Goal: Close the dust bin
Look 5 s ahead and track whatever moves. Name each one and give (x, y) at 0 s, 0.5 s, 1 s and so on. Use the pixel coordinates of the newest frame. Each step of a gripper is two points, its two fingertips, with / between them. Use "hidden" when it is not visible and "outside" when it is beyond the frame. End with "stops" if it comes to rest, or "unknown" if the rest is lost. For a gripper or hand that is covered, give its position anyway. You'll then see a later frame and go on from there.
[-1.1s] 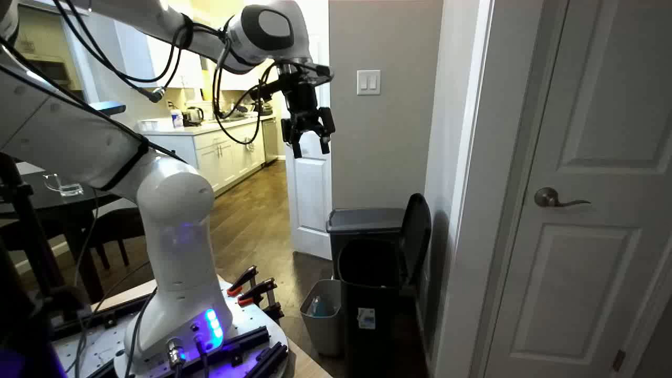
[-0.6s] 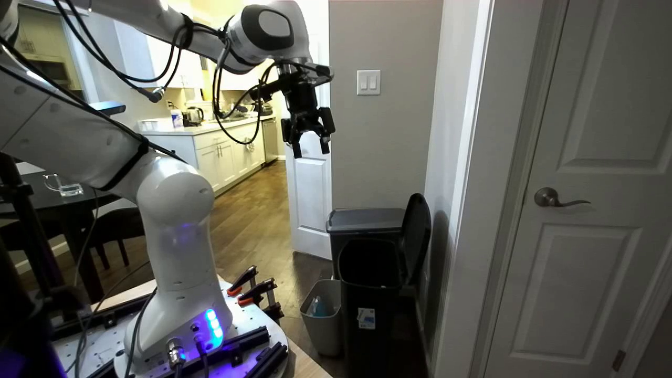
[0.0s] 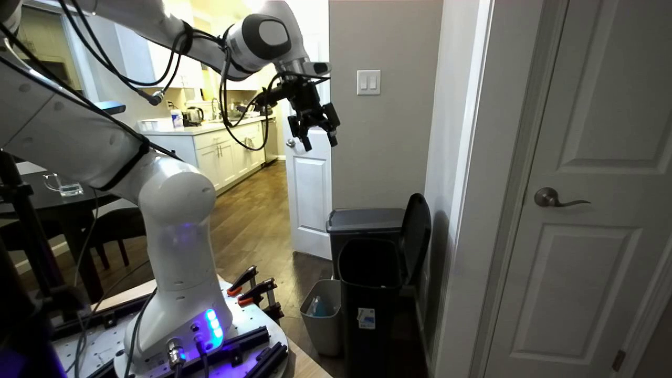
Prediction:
gripper: (334, 146)/(311, 151) (339, 150)/(317, 154) (339, 150)/(317, 155) (350, 146)/(328, 150) (369, 143)/(347, 147) (388, 144)/(366, 148) (407, 144)/(385, 147) (409, 149)/(387, 152) (410, 148)/(388, 151) (418, 150)/(396, 153) (426, 164)/(404, 167)

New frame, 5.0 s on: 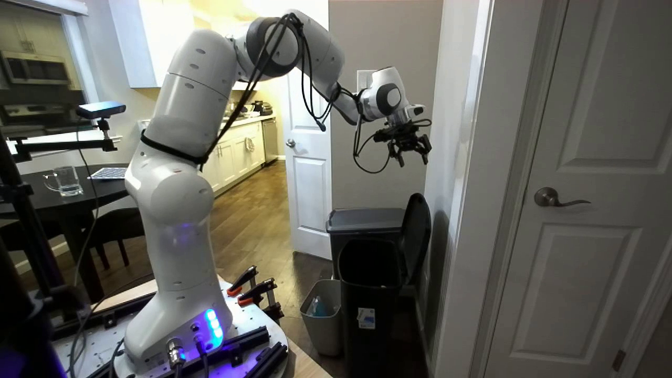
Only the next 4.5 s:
black dust bin lid: (415, 238) (415, 238) (415, 238) (415, 238) (415, 238) (415, 238) (414, 238) (410, 237) (398, 237) (386, 239)
gripper: (426, 164)/(404, 167) (429, 176)/(408, 177) (436, 190)/(415, 190) (440, 201)/(419, 199) (435, 196)/(415, 194) (431, 198)/(411, 195) (426, 204)/(406, 199) (420, 206)/(402, 200) (401, 204)/(385, 195) (379, 192)/(365, 181)

